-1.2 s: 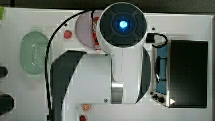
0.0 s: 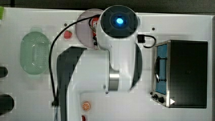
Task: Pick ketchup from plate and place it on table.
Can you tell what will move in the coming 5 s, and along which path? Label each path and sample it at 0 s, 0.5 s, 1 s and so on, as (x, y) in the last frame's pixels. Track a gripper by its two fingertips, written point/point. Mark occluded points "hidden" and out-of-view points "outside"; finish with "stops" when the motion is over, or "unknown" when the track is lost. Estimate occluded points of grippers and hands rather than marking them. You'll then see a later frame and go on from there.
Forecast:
red ketchup bottle: (97, 33) (97, 33) hidden hidden hidden hidden hidden hidden hidden (126, 33) hidden
gripper: (118, 58)/(101, 45) (111, 52)/(94, 45) (110, 45)/(95, 42) (108, 41)/(93, 40) (105, 38)/(92, 37) (104, 34)/(91, 33) (102, 33)/(93, 33) (104, 36)/(94, 35) (110, 27)/(98, 24) (129, 36)/(116, 31) (129, 63)/(118, 56)

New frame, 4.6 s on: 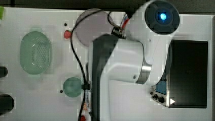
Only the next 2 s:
red ketchup bottle: (126, 33) hidden hidden hidden (113, 70)
gripper: (132, 44)/(119, 38) (126, 67)/(116, 61) (120, 74)/(110, 69) (118, 77)/(107, 71) (121, 75)/(108, 66)

